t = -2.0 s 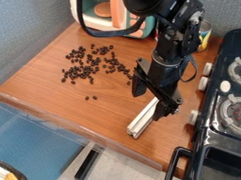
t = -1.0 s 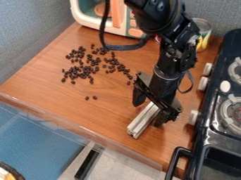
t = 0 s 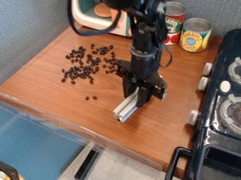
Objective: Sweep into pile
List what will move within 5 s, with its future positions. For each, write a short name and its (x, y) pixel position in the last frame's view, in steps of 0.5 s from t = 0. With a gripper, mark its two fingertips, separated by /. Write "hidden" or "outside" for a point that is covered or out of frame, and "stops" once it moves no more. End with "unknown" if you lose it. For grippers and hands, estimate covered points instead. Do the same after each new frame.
silver aluminum bar: (139, 97) (118, 91) (89, 85) (82, 86) (75, 87) (69, 88) (71, 86) (77, 79) (82, 76) (85, 73) (96, 77)
dark coffee beans: (93, 65) (93, 65) (93, 65) (93, 65) (93, 65) (93, 65) (93, 65) (94, 64) (95, 64) (96, 63) (99, 64)
black robot gripper: (128, 98)/(140, 106) (109, 95)/(123, 99) (82, 91)/(97, 91) (75, 93)/(90, 91) (69, 95)/(84, 92) (64, 96)/(78, 92) (67, 94)/(81, 90) (72, 88)/(86, 83) (77, 84)/(91, 80) (81, 82)/(94, 78) (92, 86)/(105, 81)

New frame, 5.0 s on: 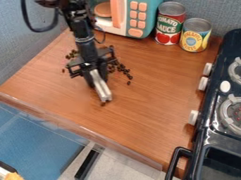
silver aluminum bar: (96, 77) (95, 65) (79, 70) (63, 75) (56, 78) (52, 79) (56, 73) (59, 65) (63, 62) (73, 60) (78, 59)
black robot gripper: (92, 86)/(105, 81) (91, 74)/(105, 68) (75, 79)/(89, 73) (59, 85)/(72, 78) (51, 88)/(65, 82) (47, 88)/(61, 83) (51, 81)/(64, 76) (55, 74)/(68, 70) (58, 71)/(72, 67) (67, 68)/(81, 65) (73, 67)/(86, 64)

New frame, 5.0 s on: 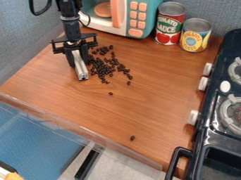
silver aluminum bar: (78, 59) (83, 58) (89, 60) (96, 60) (99, 56) (138, 76) (166, 101) (162, 119) (150, 124) (143, 118) (142, 103)
dark coffee beans: (102, 64) (104, 64) (107, 64) (109, 64) stops
black robot gripper: (73, 67)/(86, 64) (78, 66)/(91, 63) (84, 68)/(97, 65) (91, 68)/(105, 65) (93, 64)/(108, 61) (131, 82)/(146, 83) (157, 106)/(172, 110) (154, 122)/(168, 130) (141, 126)/(155, 133) (135, 120)/(148, 127) (131, 105)/(144, 113)

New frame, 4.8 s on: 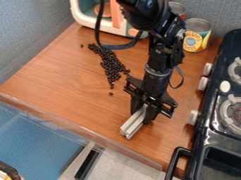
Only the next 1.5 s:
silver aluminum bar: (143, 113) (140, 92) (139, 91) (139, 91)
black robot gripper: (134, 115)/(146, 123) (125, 95)/(140, 104) (110, 93)/(135, 107) (95, 79)/(122, 97)

